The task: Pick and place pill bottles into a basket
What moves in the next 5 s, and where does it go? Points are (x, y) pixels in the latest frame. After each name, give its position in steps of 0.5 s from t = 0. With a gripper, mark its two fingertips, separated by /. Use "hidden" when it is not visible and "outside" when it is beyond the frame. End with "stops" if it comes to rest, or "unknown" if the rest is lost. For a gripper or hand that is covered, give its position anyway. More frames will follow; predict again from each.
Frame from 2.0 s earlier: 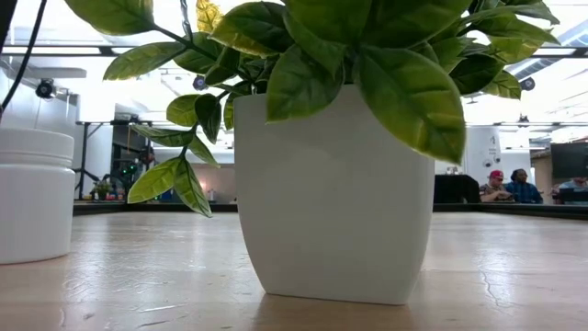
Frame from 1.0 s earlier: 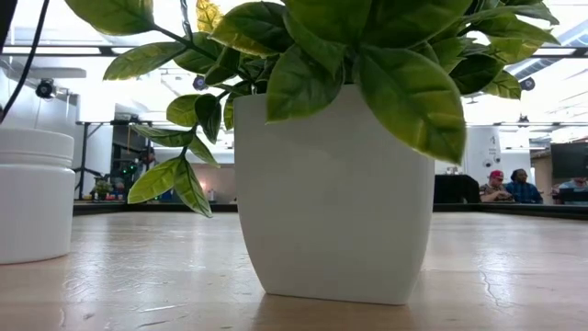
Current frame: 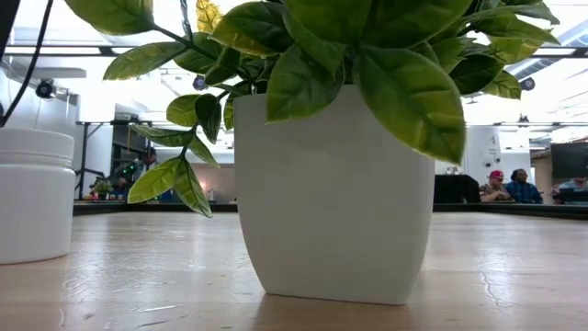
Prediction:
right gripper: outside outside outside outside (447, 53)/(492, 40) (474, 93)/(519, 74) (480, 108)/(526, 88) (480, 111)/(527, 92) (481, 115)/(528, 95) stops

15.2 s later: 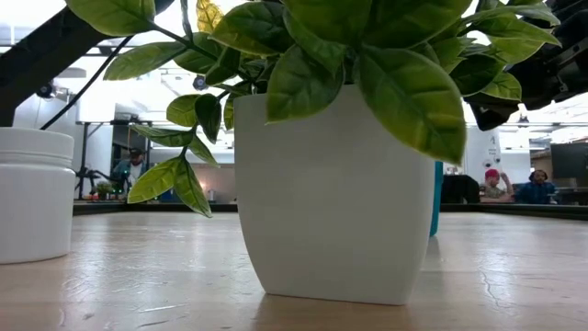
left gripper: outside outside outside outside outside outside outside outside outside (234, 72)/(179, 57) (191, 94)/(136, 74)

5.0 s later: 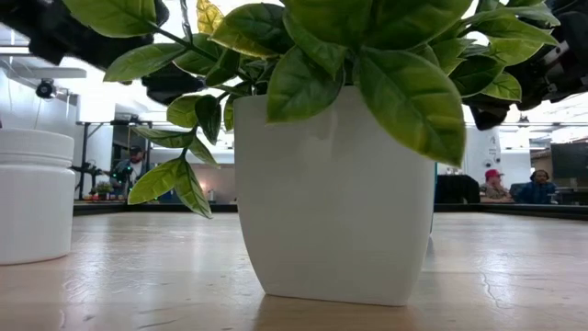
left gripper: (191, 94)/(136, 74) (152, 115)/(92, 97) (127, 114)/(60, 97) (107, 117)/(28, 96) (102, 127)/(18, 106) (97, 137)/(8, 117) (92, 150)/(3, 132) (87, 164)/(1, 151) (84, 181)/(0, 171) (84, 200)/(0, 193) (87, 203)/(0, 198)

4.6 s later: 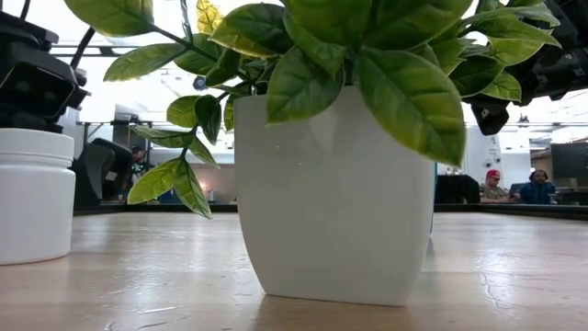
white pill bottle: (18, 196) (18, 196) (18, 196) (18, 196) (43, 154) (86, 54) hidden hidden hidden (197, 9) (188, 34)
left gripper: (84, 204)/(0, 198) (87, 202)/(0, 198) (101, 234)/(0, 230) (96, 235)/(0, 232) (99, 189)/(5, 180) (134, 86)/(47, 61) (183, 27)/(111, 7) (214, 14)/(149, 3) (230, 12)/(167, 6) (230, 19)/(168, 13) (224, 47)/(154, 36)
right gripper: (488, 131)/(522, 101) (488, 131)/(522, 101) (488, 131)/(522, 101) (488, 131)/(522, 101) (488, 131)/(522, 101) (488, 131)/(522, 101) (480, 109)/(517, 82) (462, 72)/(502, 48) (447, 42)/(488, 20) (441, 32)/(482, 11) (459, 56)/(501, 33)

